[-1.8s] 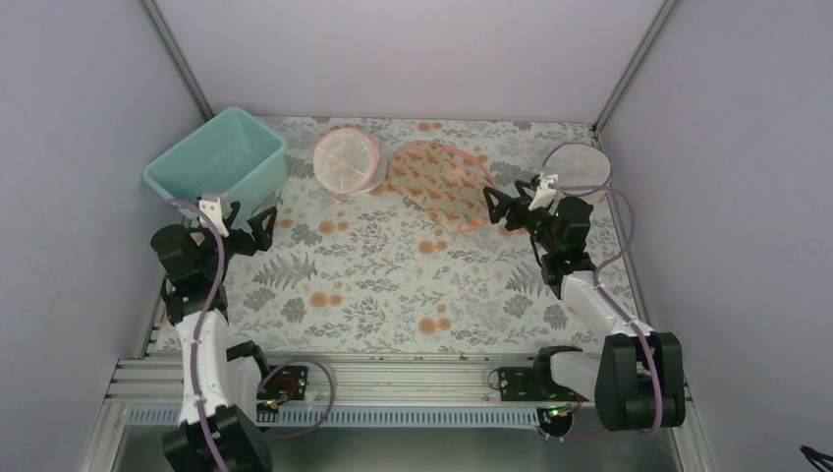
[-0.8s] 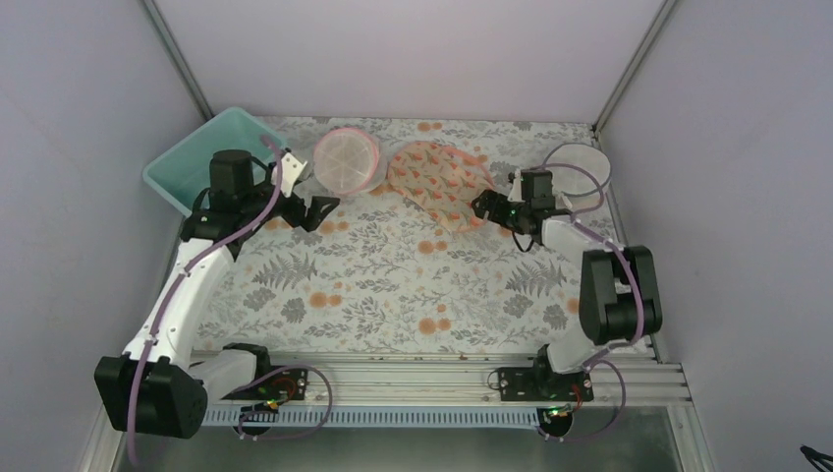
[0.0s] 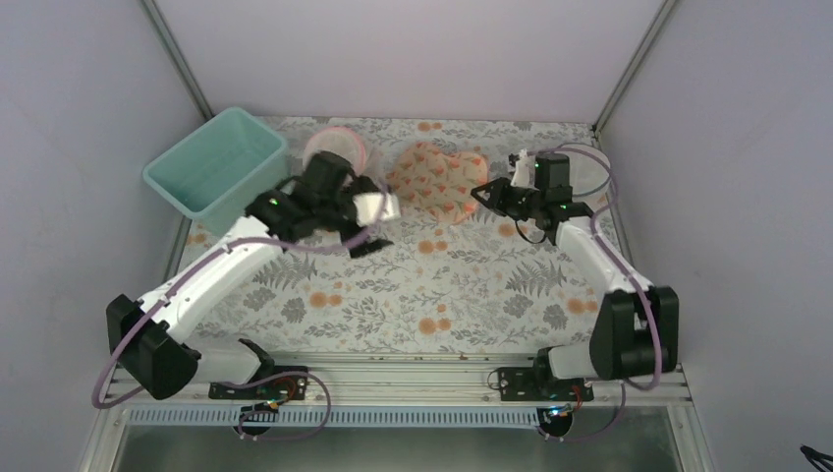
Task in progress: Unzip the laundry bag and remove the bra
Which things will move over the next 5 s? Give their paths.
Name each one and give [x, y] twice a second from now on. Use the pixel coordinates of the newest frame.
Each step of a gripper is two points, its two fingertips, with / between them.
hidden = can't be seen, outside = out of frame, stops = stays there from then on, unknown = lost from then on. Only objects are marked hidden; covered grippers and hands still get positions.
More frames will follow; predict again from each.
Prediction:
peach patterned mesh laundry bag: [436, 180] [432, 178] [431, 183] [430, 198] [427, 213] [424, 228] stops
robot's left gripper: [382, 197]/[390, 242] [420, 185]/[423, 229] [430, 192]/[430, 198] [431, 208]/[432, 211] [425, 218]/[426, 221] [427, 220]/[429, 223] [428, 221]/[429, 223] [425, 221]/[426, 224] [415, 227]/[416, 230] [419, 225]/[421, 228] [421, 224]/[422, 227]
robot's right gripper: [472, 193]/[474, 193] [470, 191]/[471, 192] [471, 187]/[471, 188] [468, 167]/[485, 171] [454, 207]/[466, 194] [428, 216]/[439, 200] [434, 207]/[438, 203] [441, 203]/[442, 202] [449, 204]/[454, 199] [428, 229]/[438, 212] [426, 223]/[433, 211]

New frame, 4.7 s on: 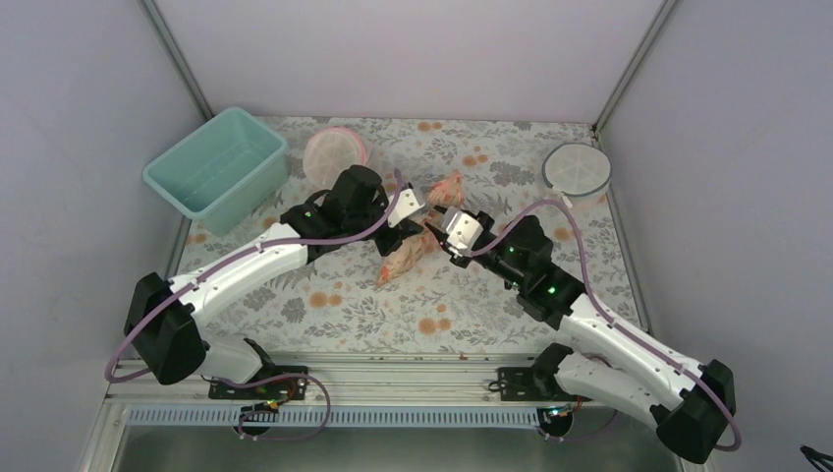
peach patterned mesh laundry bag: [420, 227] [421, 227] [422, 227] [422, 227] [420, 223] [402, 224] [397, 232] [395, 234] [395, 229] [405, 224] [403, 226]
robot's left gripper: [420, 226]/[421, 228] [421, 224]/[422, 227] [421, 225]/[423, 227] [422, 225]/[423, 228] [421, 222]/[422, 225] [401, 233]/[402, 236] [395, 223]/[395, 266] [404, 232]/[410, 246] [403, 245]/[403, 246] [387, 230]/[388, 236] [390, 242]/[395, 279]
robot's right gripper: [427, 223]/[436, 208] [426, 225]/[432, 215] [427, 223]/[433, 213] [427, 218]/[432, 209] [429, 216]/[430, 214] [436, 225]/[437, 224] [425, 238]/[426, 237] [417, 243]/[418, 242] [445, 230]/[445, 229] [456, 222]/[457, 222] [415, 244]/[415, 244]

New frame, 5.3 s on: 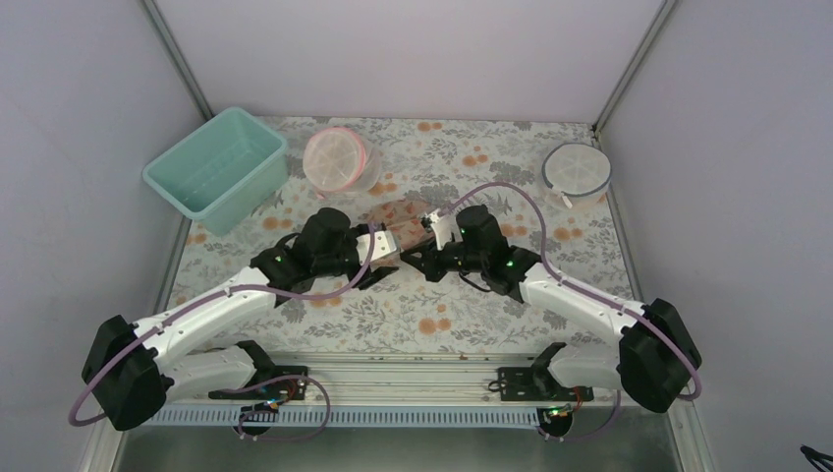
peach patterned mesh laundry bag: [398, 228] [405, 229] [408, 229] [411, 228] [411, 231] [408, 235] [402, 244] [395, 253] [389, 258] [374, 258] [362, 258]
robot's left gripper: [386, 239]/[397, 268] [386, 237]/[390, 265] [393, 227]/[394, 270] [388, 254]/[389, 266] [386, 252]/[387, 253] [368, 242]/[371, 266] [383, 249]/[386, 285] [385, 265]/[385, 268] [379, 263]/[379, 264] [378, 249]/[380, 287] [393, 269]/[396, 289]
robot's right gripper: [401, 256]/[401, 256] [398, 261]/[399, 260] [398, 264]/[399, 263] [399, 262]/[399, 262] [440, 239]/[440, 239] [437, 250]/[438, 249] [402, 271]/[402, 271] [399, 273]/[400, 272] [450, 254]/[450, 254] [422, 276]/[422, 275] [409, 284]/[409, 283]

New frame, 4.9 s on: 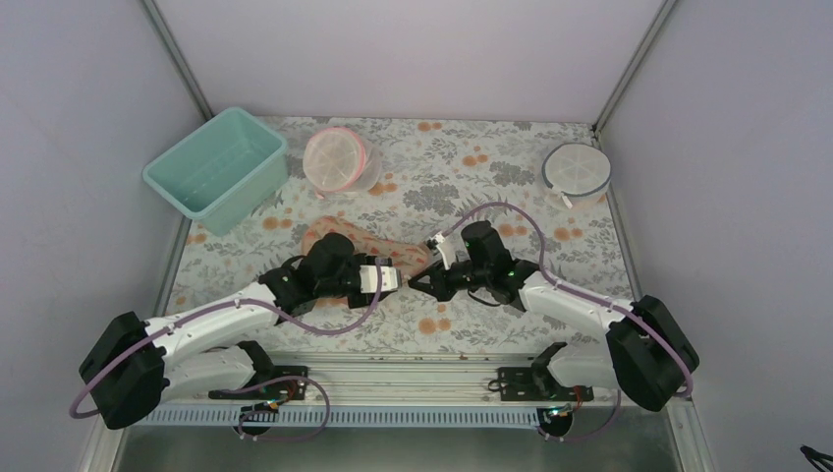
peach patterned mesh laundry bag: [362, 258] [363, 255] [365, 253] [366, 255] [361, 262] [358, 268] [360, 270] [362, 271] stops
robot's left gripper: [393, 269]/[396, 289] [395, 278]/[396, 279] [391, 288]/[391, 289] [385, 292]/[384, 294] [391, 287]/[387, 322] [394, 284]/[398, 311] [394, 297]/[394, 298] [395, 298]/[395, 304] [364, 216]/[387, 255] [243, 227]/[279, 217] [234, 237]/[265, 223]
robot's right gripper: [409, 284]/[410, 283] [413, 279]/[414, 279] [438, 265]/[438, 265] [435, 267]/[435, 267] [414, 297]/[415, 297] [404, 306]/[405, 305] [407, 299]/[407, 298] [427, 284]/[428, 284] [419, 253]/[448, 249] [328, 264]/[364, 243] [333, 264]/[365, 242]

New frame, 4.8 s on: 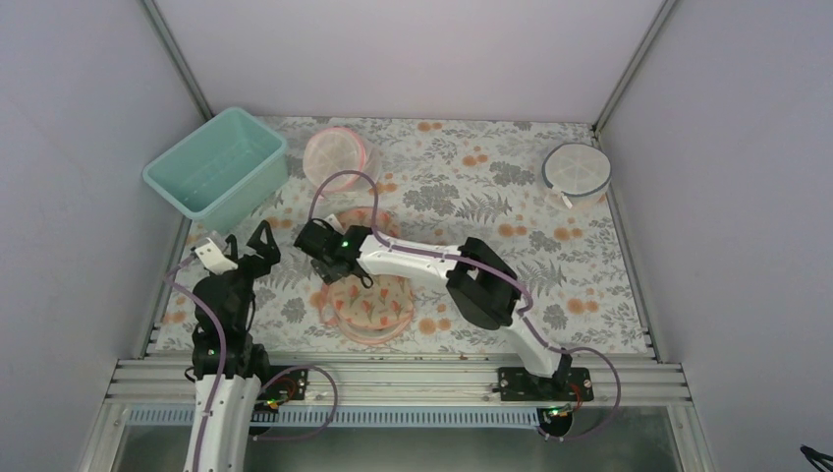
peach patterned mesh laundry bag: [366, 275] [366, 275] [368, 276] [369, 277] [381, 277] [398, 277] stops
teal plastic bin: [216, 168] [216, 168] [216, 168] [216, 168] [216, 168] [216, 168] [216, 168] [219, 171] [232, 183] [246, 196] [255, 205]
robot's left gripper: [232, 236]/[265, 222] [236, 238]/[267, 224] [240, 239]/[270, 225] [244, 243]/[274, 227] [254, 247]/[284, 233] [254, 248]/[283, 233] [232, 147]/[277, 155] [213, 116]/[250, 128] [237, 182]/[263, 188] [241, 216]/[269, 223] [227, 169]/[264, 176]
robot's right gripper: [329, 264]/[362, 242] [336, 262]/[366, 239] [351, 258]/[384, 237] [377, 241]/[387, 237] [423, 230]/[444, 224] [479, 186]/[509, 195] [397, 191]/[425, 183] [391, 202]/[420, 190] [389, 205]/[417, 192] [378, 219]/[402, 204] [365, 233]/[380, 224]

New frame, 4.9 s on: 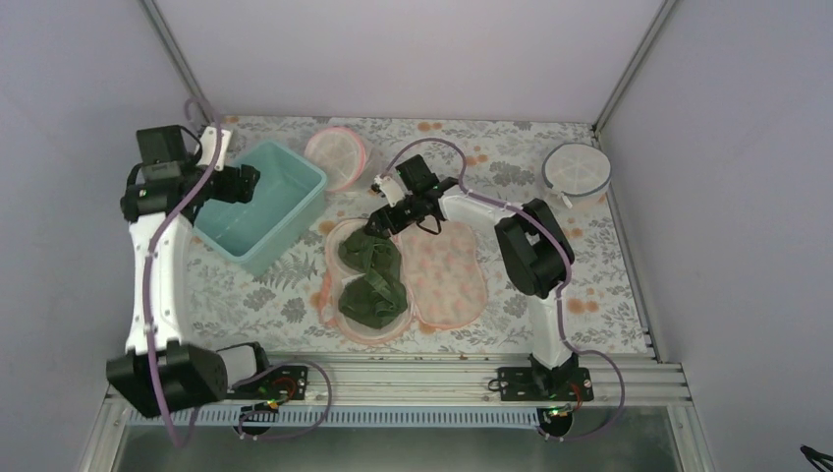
dark green bra: [372, 276] [372, 277] [373, 277] [373, 277] [373, 277] [373, 278] [372, 279] [372, 264] [372, 259] [362, 238] [305, 188]
robot's left gripper: [220, 166]/[259, 175] [299, 256]/[320, 248] [329, 285]/[346, 276] [326, 234]/[344, 229] [346, 194]/[357, 226] [365, 217]/[369, 243] [370, 234]/[370, 235] [369, 219]/[369, 220] [367, 217]/[367, 218] [361, 208]/[361, 209] [266, 140]/[267, 142]
robot's right gripper: [365, 232]/[382, 222] [363, 232]/[375, 223] [368, 231]/[371, 229] [370, 223]/[371, 222] [370, 231]/[371, 230] [368, 228]/[369, 227] [370, 228]/[380, 221] [401, 293]/[418, 285] [395, 289]/[409, 281] [394, 273]/[395, 273] [334, 157]/[335, 157]

